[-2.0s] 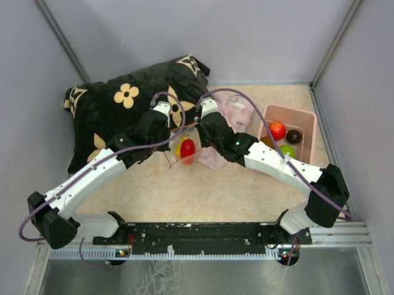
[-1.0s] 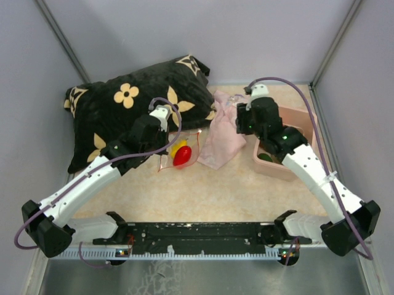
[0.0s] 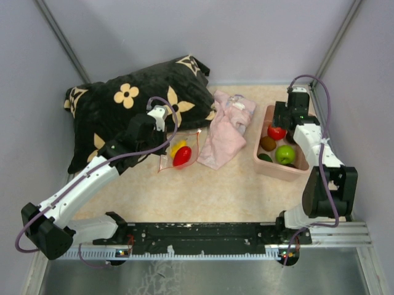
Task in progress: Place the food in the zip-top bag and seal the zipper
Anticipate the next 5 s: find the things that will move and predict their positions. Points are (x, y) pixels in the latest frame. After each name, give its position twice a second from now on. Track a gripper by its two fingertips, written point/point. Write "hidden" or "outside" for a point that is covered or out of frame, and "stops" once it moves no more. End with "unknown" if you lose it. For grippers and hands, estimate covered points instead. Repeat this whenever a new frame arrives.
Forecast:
clear zip-top bag with orange zipper: (179, 151) (179, 151) (179, 151) (179, 151) (179, 151) (179, 151) (180, 152) (181, 153) (179, 155) (174, 159) (176, 158)
red apple: (276, 131) (276, 131) (276, 131) (276, 131) (282, 127) (259, 121) (207, 134) (184, 148) (180, 157) (172, 164) (173, 166)
yellow pear: (179, 147) (179, 147) (179, 147) (179, 147) (179, 147) (179, 148) (179, 149) (177, 152) (172, 154) (163, 157) hidden
robot's left gripper: (168, 143)/(168, 143) (168, 143)/(168, 143) (168, 144)/(168, 144) (168, 144)/(168, 144) (168, 144)/(168, 144) (169, 145)/(169, 145) (171, 146)/(171, 146) (172, 146)/(172, 146) (178, 149)/(178, 149) (181, 151)/(181, 151) (182, 150)/(182, 150)
robot's right gripper: (277, 123)/(293, 125) (270, 127)/(288, 128) (267, 129)/(284, 130) (269, 130)/(285, 131) (276, 124)/(293, 126) (256, 119)/(274, 118) (204, 138)/(219, 129) (178, 150)/(191, 139) (176, 158)/(188, 150) (164, 174)/(171, 163) (167, 166)/(177, 156)

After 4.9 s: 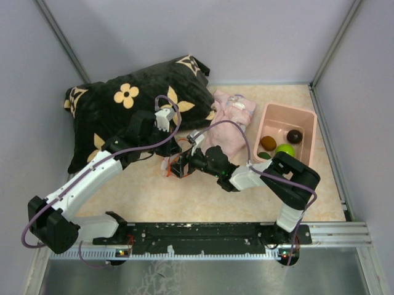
clear zip-top bag with orange zipper: (175, 159) (178, 158) (181, 157) (184, 156) (185, 155) (186, 154) (187, 152) (185, 151) (182, 148) (181, 148) (178, 148)
red apple: (173, 166) (174, 165) (176, 164) (177, 163) (178, 163) (183, 163) (188, 163) (181, 163) (176, 160) (173, 160) (169, 160)
red oval fruit: hidden hidden hidden hidden (189, 160) (194, 155) (199, 151) (195, 153) (190, 150) (186, 153) (182, 154)
yellow pear: hidden hidden hidden hidden (183, 149) (189, 148) (195, 148) (189, 146) (182, 143) (178, 144) (173, 144)
robot's left gripper: (181, 150)/(181, 150) (182, 151)/(182, 151) (182, 149)/(182, 149) (178, 147)/(178, 147) (178, 147)/(178, 147) (172, 145)/(172, 145) (172, 149)/(172, 149) (172, 150)/(172, 150) (168, 140)/(168, 140) (166, 141)/(166, 141) (167, 136)/(167, 136)
robot's right gripper: (167, 166)/(177, 156) (165, 169)/(174, 159) (170, 167)/(184, 153) (184, 152)/(202, 138) (197, 152)/(213, 143) (205, 124)/(205, 124) (199, 131)/(199, 131) (196, 137)/(197, 136) (199, 131)/(200, 130) (202, 128)/(205, 127) (192, 136)/(202, 131)

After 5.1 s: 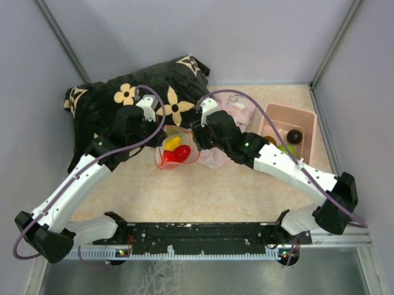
clear zip-top bag with orange zipper: (177, 147) (174, 146) (172, 146) (171, 146) (169, 146) (170, 146) (170, 146) (171, 146) (176, 145) (180, 146) (184, 149)
dark purple round fruit: (294, 136) hidden hidden (294, 136) (293, 135) (290, 134) (288, 130) (278, 118) (248, 123) (215, 131) (189, 140)
red oval fruit: (181, 154) (178, 152) (176, 151) (175, 151) (174, 151) (174, 151) (174, 151) (175, 151) (178, 150) (181, 152) (186, 155)
robot's left gripper: (166, 134)/(166, 134) (160, 133)/(160, 133) (160, 136)/(160, 136) (160, 136)/(160, 136) (159, 136)/(159, 136) (160, 137)/(160, 137) (161, 138)/(161, 138) (163, 138)/(163, 138) (168, 136)/(168, 136) (173, 138)/(173, 138) (177, 140)/(177, 140)
robot's right gripper: (194, 138)/(204, 132) (231, 134)/(247, 131) (277, 126)/(297, 129) (285, 130)/(304, 134) (282, 134)/(302, 138) (284, 134)/(298, 137) (283, 129)/(297, 132) (276, 117)/(291, 120) (247, 118)/(262, 117) (207, 131)/(220, 126) (182, 145)/(193, 137)

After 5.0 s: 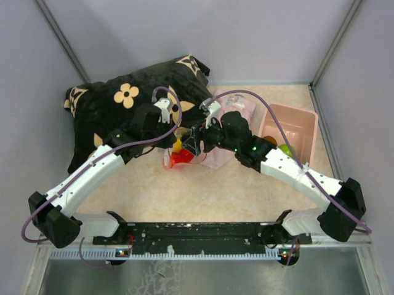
green apple: (286, 153) (286, 153) (286, 153) (286, 153) hidden (286, 153) (286, 153) (285, 148) (290, 137) stops
robot's left gripper: (176, 140)/(176, 140) (181, 143)/(181, 143) (184, 145)/(184, 145) (181, 143)/(181, 143) (179, 143)/(179, 143) (169, 143)/(169, 143) (167, 138)/(167, 138) stops
robot's right gripper: (183, 144)/(194, 136) (184, 152)/(195, 144) (182, 145)/(195, 138) (189, 144)/(204, 136) (223, 137)/(242, 132) (255, 131)/(275, 133) (269, 138)/(288, 143) (266, 152)/(286, 157) (267, 147)/(286, 152) (273, 128)/(292, 134) (269, 128)/(287, 133)

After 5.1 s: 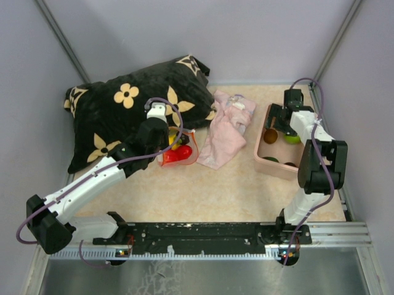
clear zip-top bag with orange zipper: (177, 147) (177, 147) (178, 147) (179, 148) (178, 149) (179, 149) (181, 151) (184, 151) stops
red apple: (169, 157) (169, 157) (170, 157) (171, 158) (171, 160) (172, 160) (173, 160) (174, 161) (175, 161) stops
brown kiwi: (270, 136) (270, 136) (270, 136) (268, 139) (268, 140) (270, 137) (268, 131) (229, 129) (201, 134) (190, 144) (188, 143)
robot's left gripper: (167, 135)/(167, 135) (167, 135)/(167, 135) (167, 135)/(167, 135) (168, 136)/(168, 136) (167, 136)/(167, 136) (168, 137)/(168, 137) (173, 138)/(173, 138) (177, 139)/(177, 139) (178, 138)/(178, 138) (179, 139)/(179, 139) (181, 139)/(181, 139)
robot's right gripper: (268, 129)/(286, 134) (264, 133)/(280, 138) (264, 131)/(278, 135) (262, 136)/(277, 140) (262, 136)/(276, 140) (265, 135)/(277, 139) (267, 122)/(280, 125) (231, 122)/(244, 122) (199, 132)/(209, 127) (184, 149)/(193, 143) (180, 147)/(189, 142)

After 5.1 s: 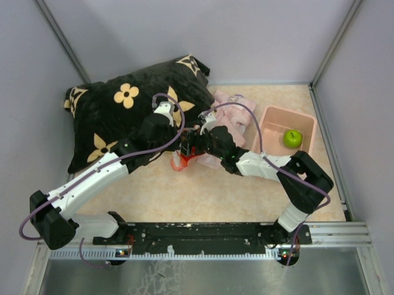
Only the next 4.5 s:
clear zip-top bag with orange zipper: (187, 149) (186, 150) (186, 150) (186, 150) (187, 150) (188, 148) (189, 145) (187, 143) (183, 142) (181, 142)
red apple: (179, 162) (179, 163) (179, 163) (178, 163) (177, 163) (182, 161) (191, 159) (187, 158) (180, 157) (178, 157)
dark purple round fruit: hidden hidden (182, 139) (182, 139) (182, 139) (187, 137) (194, 134) (191, 132) (185, 131) (184, 132)
brown kiwi: (188, 143) (186, 144) (184, 147) (184, 148) (183, 148) (184, 147) (185, 146) (180, 147) (173, 147) (171, 147)
red oval fruit: (189, 154) (188, 154) (188, 154) (188, 154) (187, 155) (192, 153) (200, 151) (196, 149) (190, 145) (189, 146)
yellow pear: hidden hidden (169, 152) (169, 151) (170, 150) (179, 148) (191, 144) (186, 142) (178, 140) (176, 140)
robot's left gripper: (182, 139)/(182, 139) (182, 140)/(182, 140) (178, 140)/(178, 140) (178, 140)/(178, 140) (178, 140)/(178, 140) (172, 142)/(172, 142) (167, 143)/(167, 143) (165, 138)/(165, 138) stops
robot's right gripper: (176, 146)/(187, 142) (172, 143)/(185, 139) (177, 142)/(190, 136) (195, 139)/(211, 133) (206, 147)/(206, 147) (198, 125)/(198, 125) (198, 133)/(198, 133) (198, 129)/(198, 129) (193, 129)/(201, 126) (217, 119)/(229, 115)

